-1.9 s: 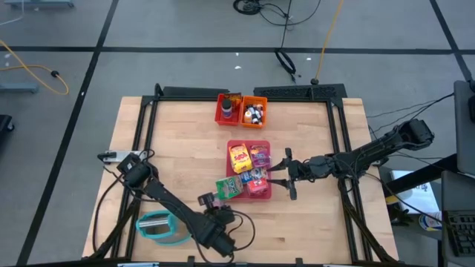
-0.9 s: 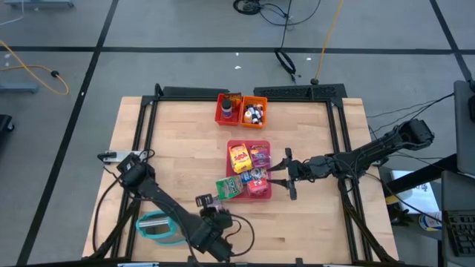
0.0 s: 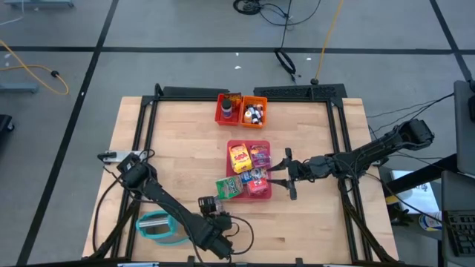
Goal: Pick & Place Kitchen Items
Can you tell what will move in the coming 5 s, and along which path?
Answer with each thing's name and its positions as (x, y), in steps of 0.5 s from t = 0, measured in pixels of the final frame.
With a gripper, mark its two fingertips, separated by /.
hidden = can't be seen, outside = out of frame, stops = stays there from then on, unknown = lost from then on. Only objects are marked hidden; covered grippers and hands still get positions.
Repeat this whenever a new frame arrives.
small pink-red box: (217, 206) (217, 208) (217, 208) (216, 208) (214, 206) (213, 205) (213, 203) (212, 200) (212, 199) (221, 199) (232, 199)
robot's left gripper: (211, 208)/(213, 222) (208, 207)/(204, 218) (214, 209)/(212, 221) (213, 212)/(211, 228) (215, 213)/(201, 225) (218, 206)/(203, 213) (221, 208)/(205, 213) (218, 210)/(202, 214) (219, 206)/(203, 208) (225, 211)/(209, 214) (235, 215)/(219, 222)

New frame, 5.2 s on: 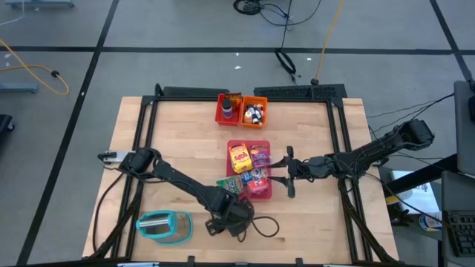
small pink-red box: (237, 200) (242, 200) (246, 200) (246, 197) (244, 197) (244, 197) hidden hidden (244, 205) (240, 166) (231, 137)
robot's left gripper: (240, 218)/(225, 227) (247, 217)/(234, 229) (249, 212)/(238, 227) (249, 207)/(239, 221) (249, 202)/(239, 220) (251, 197)/(243, 215) (250, 203)/(244, 218) (248, 205)/(245, 219) (251, 198)/(249, 215) (242, 155)/(246, 171) (229, 122)/(238, 134)

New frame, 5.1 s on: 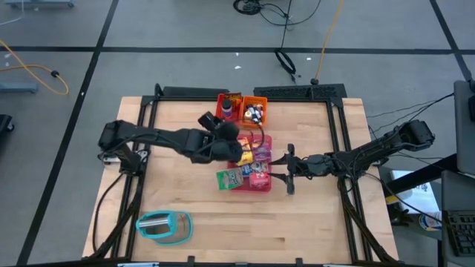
small pink-red box: (229, 131) (229, 121) (229, 112) (226, 108) (226, 107) (228, 108) (231, 109) (235, 111) stops
robot's left gripper: (227, 118)/(236, 130) (216, 113)/(228, 120) (216, 106)/(229, 111) (218, 104)/(231, 108) (218, 104)/(231, 106) (220, 103)/(234, 105) (220, 102)/(236, 105) (220, 103)/(236, 106) (228, 110)/(243, 117) (233, 125)/(243, 141) (214, 146)/(218, 163)
robot's right gripper: (267, 173)/(268, 164) (267, 173)/(268, 164) (268, 173)/(268, 165) (268, 173)/(268, 164) (268, 173)/(268, 165) (269, 171)/(270, 163) (269, 171)/(270, 162) (269, 171)/(270, 162) (269, 171)/(270, 162) (274, 167)/(275, 159) (290, 161)/(291, 154)

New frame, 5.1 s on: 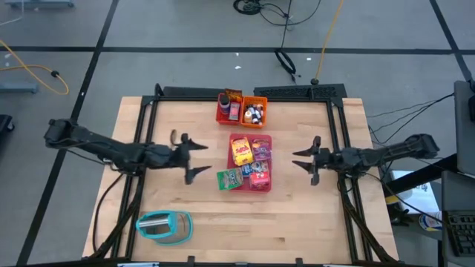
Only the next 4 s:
robot's left gripper: (210, 148)/(213, 166) (195, 153)/(195, 171) (191, 147)/(194, 163) (183, 138)/(186, 155) stops
robot's right gripper: (292, 161)/(293, 154) (297, 165)/(297, 158) (298, 173)/(297, 167) (299, 176)/(297, 170) (302, 173)/(300, 166) stops

